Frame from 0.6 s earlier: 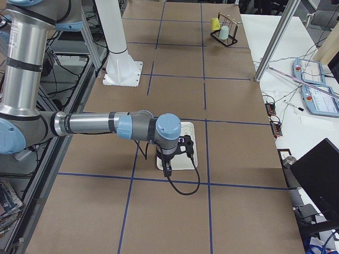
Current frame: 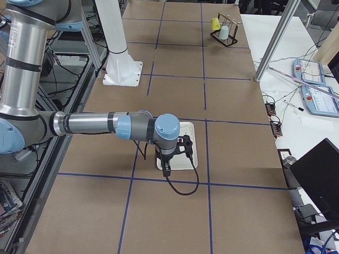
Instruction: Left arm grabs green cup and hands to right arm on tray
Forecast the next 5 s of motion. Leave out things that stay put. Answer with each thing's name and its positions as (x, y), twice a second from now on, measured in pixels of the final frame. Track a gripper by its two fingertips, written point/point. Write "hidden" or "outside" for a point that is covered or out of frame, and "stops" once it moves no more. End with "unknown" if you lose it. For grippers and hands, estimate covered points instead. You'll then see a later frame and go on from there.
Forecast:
right gripper: outside outside outside (201, 8)/(200, 5) (212, 15)/(209, 12) (224, 22)/(219, 18) (226, 26)/(221, 22) (229, 30)/(223, 26) stops

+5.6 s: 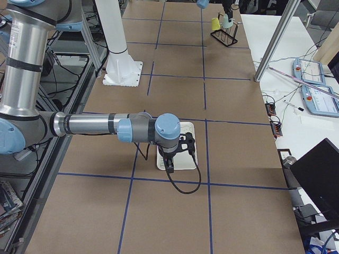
pale green cup: (227, 21) (220, 20) (212, 23) (204, 28) (196, 34) (192, 35) (190, 31) (187, 24) (184, 20) (180, 19) (177, 19)
left gripper: (170, 173)/(170, 170) (178, 160)/(177, 158) (187, 138)/(185, 136) (188, 100)/(185, 99) (190, 62)/(185, 61) (186, 40)/(179, 40) (181, 33)/(173, 33) (180, 29)/(171, 28) (179, 25)/(170, 24) (179, 22)/(170, 21) (179, 20)/(170, 19)
right gripper: (230, 21)/(226, 18) (223, 20)/(219, 16) (215, 22)/(210, 19) (208, 27)/(201, 25) (200, 32)/(193, 30) (196, 31)/(188, 31) (194, 26)/(185, 26) (192, 21)/(183, 20) (189, 17)/(180, 16) (185, 16)/(176, 16) (181, 15)/(172, 15)

